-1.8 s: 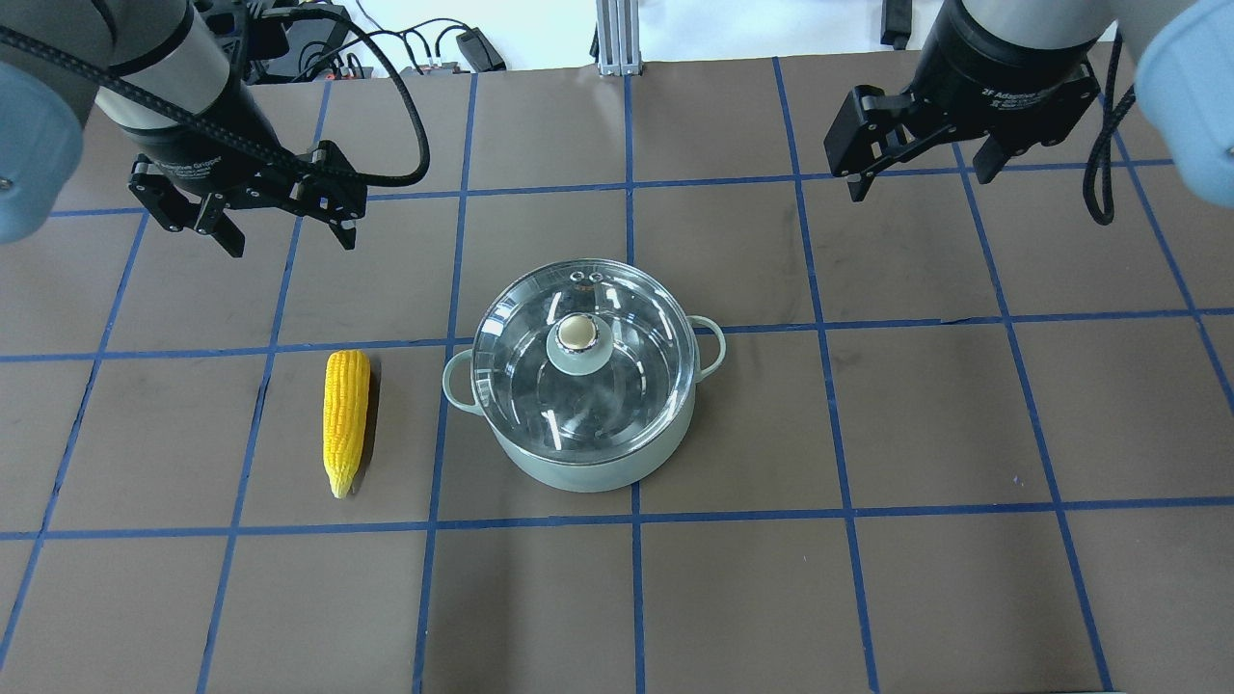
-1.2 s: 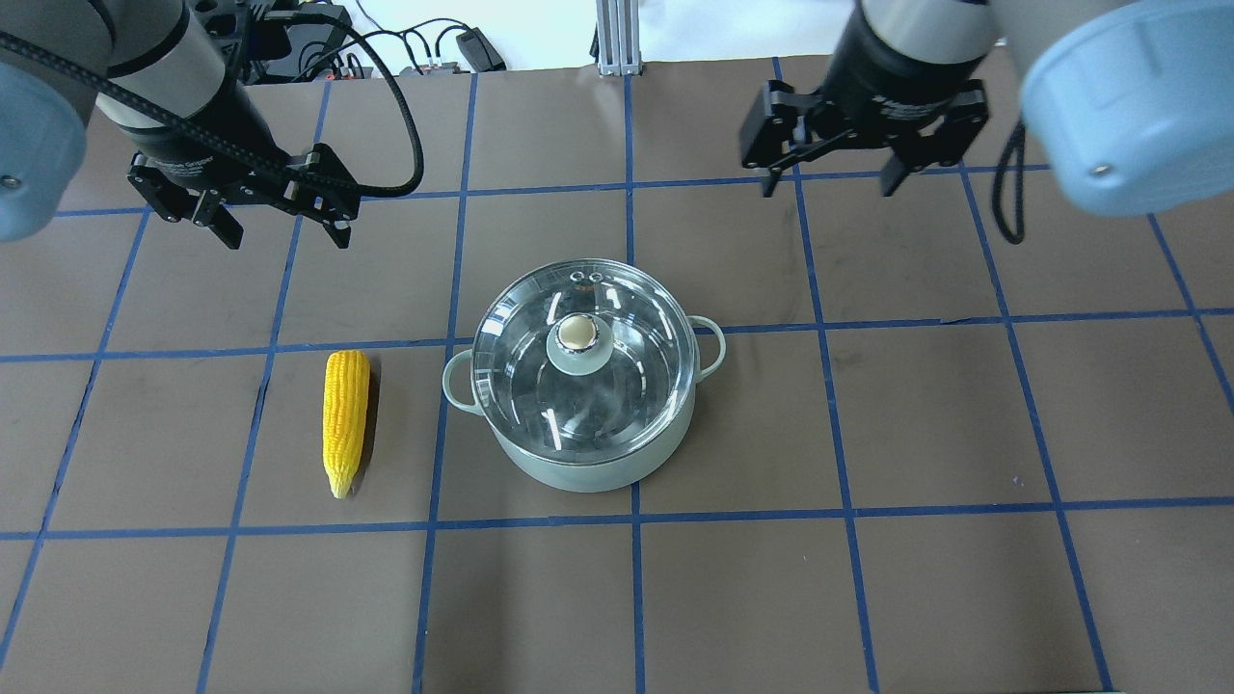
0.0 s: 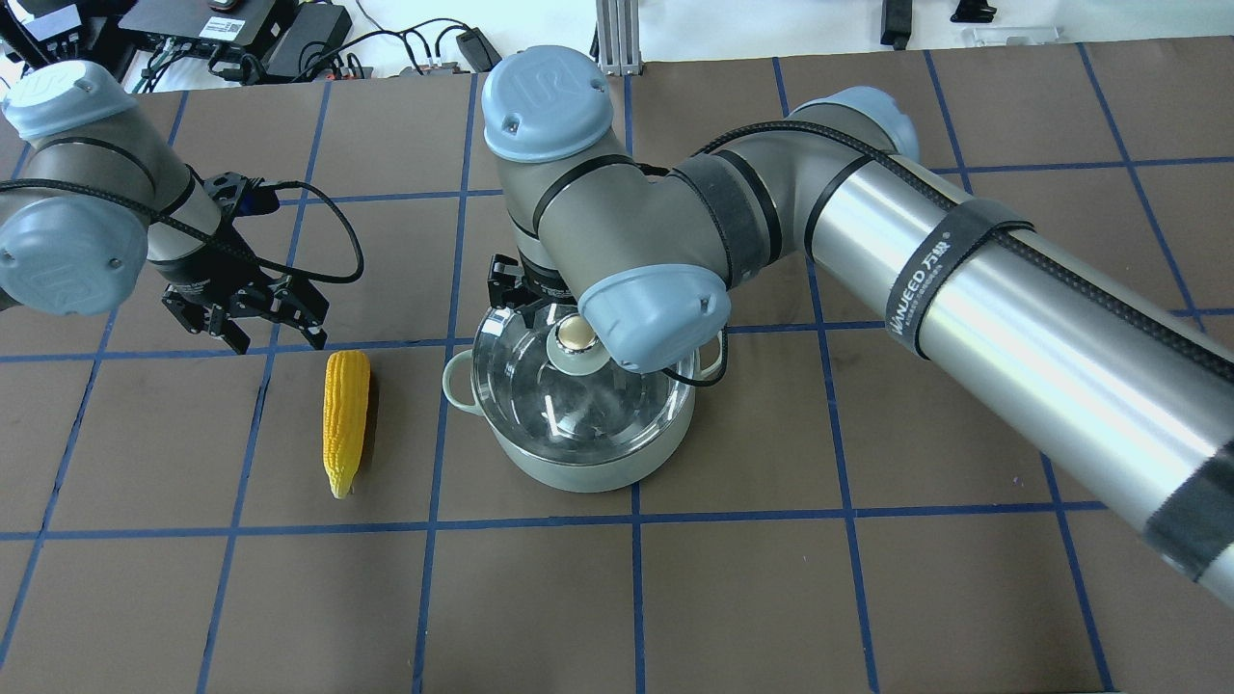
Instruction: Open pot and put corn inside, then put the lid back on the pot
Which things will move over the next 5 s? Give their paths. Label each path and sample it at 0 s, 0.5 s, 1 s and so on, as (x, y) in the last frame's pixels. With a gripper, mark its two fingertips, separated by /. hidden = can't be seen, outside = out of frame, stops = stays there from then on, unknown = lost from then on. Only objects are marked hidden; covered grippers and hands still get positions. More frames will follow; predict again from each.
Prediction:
yellow corn cob: (345, 420) (345, 420) (345, 420) (345, 422) (340, 427) (315, 410) (317, 365) (428, 343) (528, 343) (581, 363) (593, 376)
glass lid with knob: (584, 359) (584, 359) (584, 359) (582, 358) (599, 338) (717, 285) (889, 261) (990, 263) (1055, 264) stops
robot's left gripper: (249, 347)/(320, 342) (290, 374)/(353, 365) (308, 390)/(369, 379) (314, 398)/(374, 385) (333, 404)/(365, 395) (307, 396)/(339, 387) (262, 302)/(291, 296) (389, 270)/(419, 262) (511, 304)/(540, 295) (575, 324)/(603, 318) (580, 347)/(606, 342)
robot's right gripper: (539, 324)/(622, 333) (549, 329)/(628, 336) (551, 334)/(623, 341) (565, 338)/(608, 342) (552, 312)/(597, 317) (679, 245)/(731, 248) (903, 217)/(959, 212) (1025, 223)/(1081, 216) (1035, 228)/(1091, 220) stops

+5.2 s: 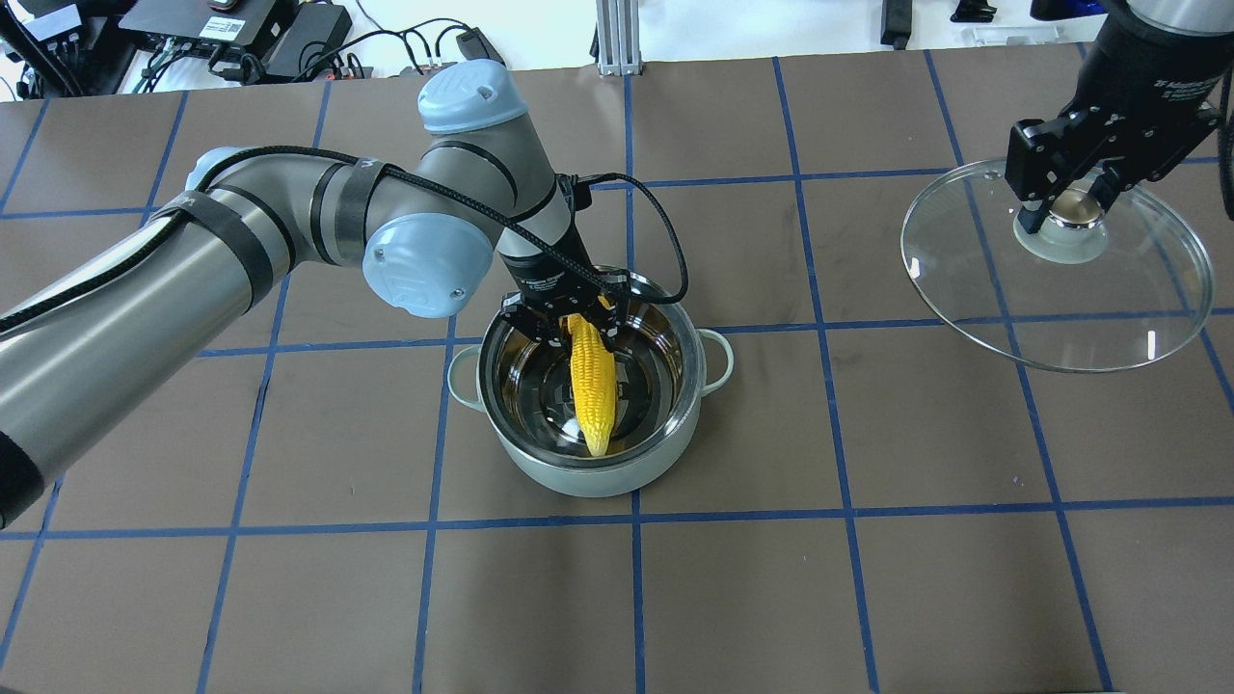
glass lid with knob: (1057, 264) (1049, 256) (988, 251) (820, 277) (646, 305) (565, 330) (566, 347) (570, 360) (580, 363) stops
robot's left gripper: (578, 352)/(606, 347) (541, 350)/(615, 337) (491, 320)/(571, 306) (391, 253)/(479, 244) (286, 185)/(382, 178) (272, 174)/(370, 167) (274, 166)/(371, 158) (269, 163)/(370, 155) (277, 209)/(377, 201) (282, 217)/(380, 210) (284, 217)/(382, 209)
robot's right gripper: (1036, 229)/(1092, 220) (1034, 223)/(1091, 216) (976, 207)/(1036, 200) (790, 235)/(849, 234) (617, 258)/(670, 263) (535, 297)/(583, 307) (537, 313)/(583, 320) (557, 325)/(603, 331) (569, 334)/(614, 340) stops

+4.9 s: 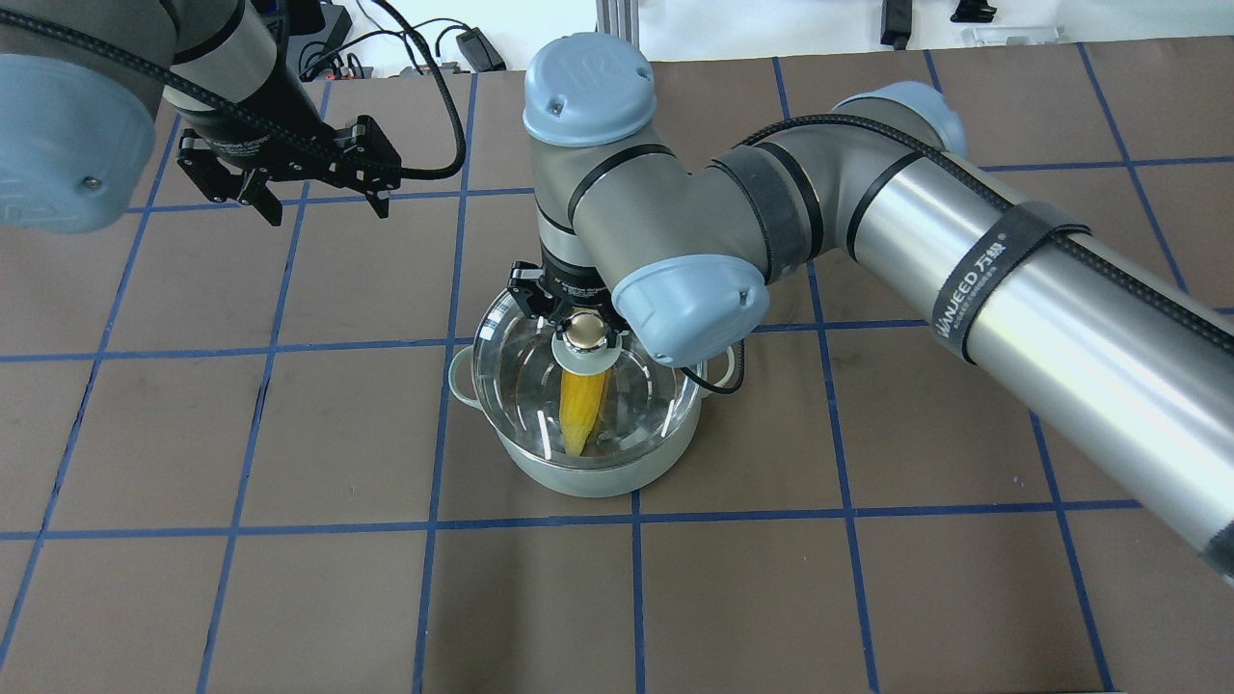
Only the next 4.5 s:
robot's right gripper: (570, 336)/(614, 343) (569, 342)/(613, 348) (569, 339)/(614, 346) (570, 338)/(615, 344) (575, 335)/(625, 341) (562, 300)/(647, 311) (746, 248)/(849, 240) (935, 183)/(1051, 164) (920, 173)/(1040, 157) (883, 179)/(1002, 158)

